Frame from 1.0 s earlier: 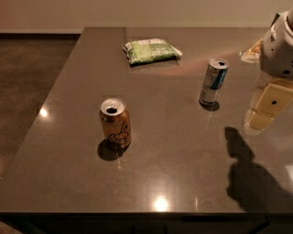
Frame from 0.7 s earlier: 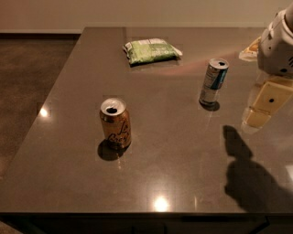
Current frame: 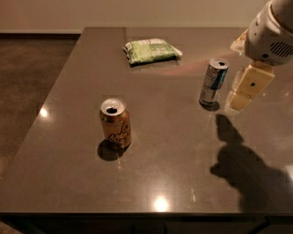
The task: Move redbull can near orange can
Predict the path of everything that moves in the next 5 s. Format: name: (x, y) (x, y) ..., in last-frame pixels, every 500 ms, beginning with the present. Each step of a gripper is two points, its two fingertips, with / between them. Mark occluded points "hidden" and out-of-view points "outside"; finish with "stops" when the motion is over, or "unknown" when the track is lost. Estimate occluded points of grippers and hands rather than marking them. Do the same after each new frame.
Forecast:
blue and silver Red Bull can: (213, 82) (213, 82) (213, 82) (213, 82) (213, 82) (211, 82) (201, 87) (188, 94) (175, 101) (168, 105) (161, 109)
robot gripper: (231, 111)/(232, 47) (221, 97)/(229, 41) (217, 88)/(227, 42) (212, 87)/(222, 49) (208, 85)/(216, 55) (206, 81)/(210, 60) (197, 84)/(198, 66) (185, 91)/(183, 72) (172, 99)/(168, 77) (164, 104)/(159, 82) (156, 109)/(151, 86)

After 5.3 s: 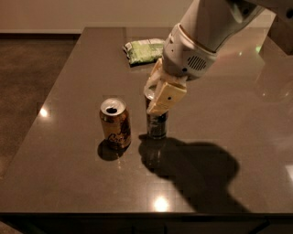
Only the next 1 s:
blue and silver Red Bull can: (157, 112) (152, 115) (150, 119)
robot gripper: (151, 112)/(146, 89) (147, 117)/(141, 92) (146, 126)/(139, 93)

